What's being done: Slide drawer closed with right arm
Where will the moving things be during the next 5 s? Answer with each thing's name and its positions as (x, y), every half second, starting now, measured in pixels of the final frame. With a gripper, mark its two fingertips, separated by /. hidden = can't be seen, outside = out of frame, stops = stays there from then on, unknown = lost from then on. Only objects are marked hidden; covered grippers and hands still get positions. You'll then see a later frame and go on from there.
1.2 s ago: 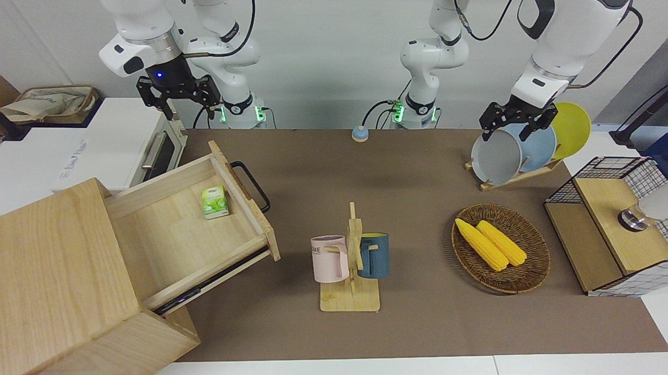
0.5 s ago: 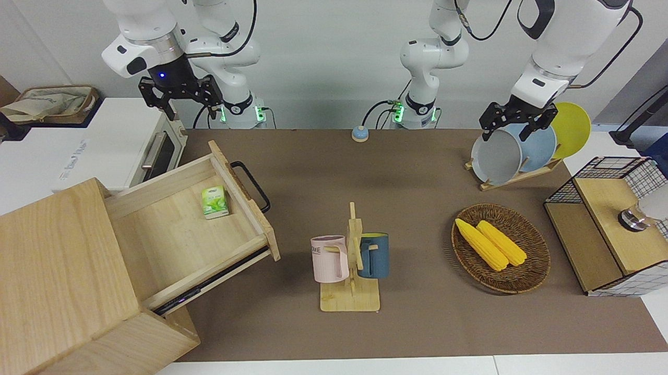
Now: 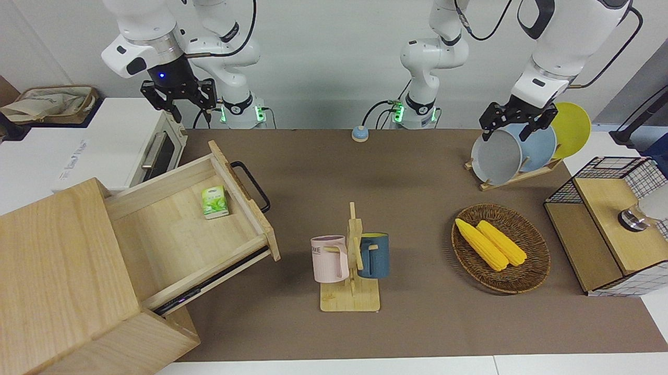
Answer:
wooden drawer with black handle: (186, 230) (186, 230) (186, 230) (186, 230) (186, 230) (186, 230) (186, 230) (186, 230) (181, 233) (159, 245) (132, 260)
small green box: (214, 202) (214, 202) (214, 202) (214, 202) (214, 202) (214, 202) (214, 202) (214, 202) (209, 204) (187, 215) (159, 228)
left gripper: (178, 121)/(210, 117) (198, 118)/(218, 115) (217, 116)/(225, 114) (252, 115)/(256, 115) (284, 129)/(287, 129) (301, 150)/(304, 150) (294, 170)/(297, 169) (278, 186)/(282, 185) (261, 201)/(265, 200) (239, 212)/(243, 211) (211, 222)/(215, 221)

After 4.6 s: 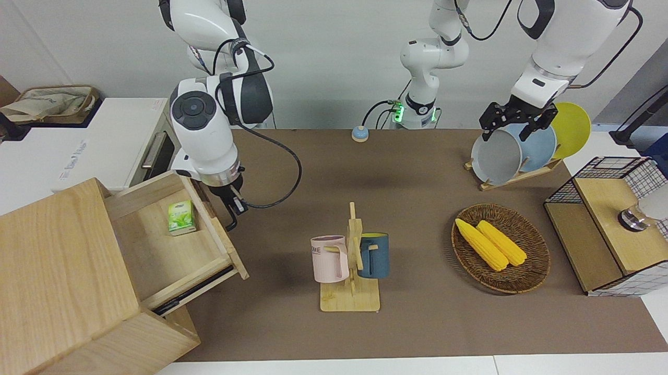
wooden drawer with black handle: (153, 248) (127, 262) (98, 278) (86, 285) (78, 290) stops
small green box: (182, 218) (154, 231) (125, 245) hidden hidden hidden hidden hidden hidden hidden hidden
left gripper: (234, 215)/(238, 214) (205, 223)/(209, 222) (173, 229)/(177, 228) (159, 230)/(163, 229) (163, 229)/(167, 228) (196, 225)/(200, 224) (224, 208)/(227, 208) (236, 154)/(239, 154) (227, 124)/(231, 124) (201, 119)/(220, 117) (183, 118)/(219, 116)

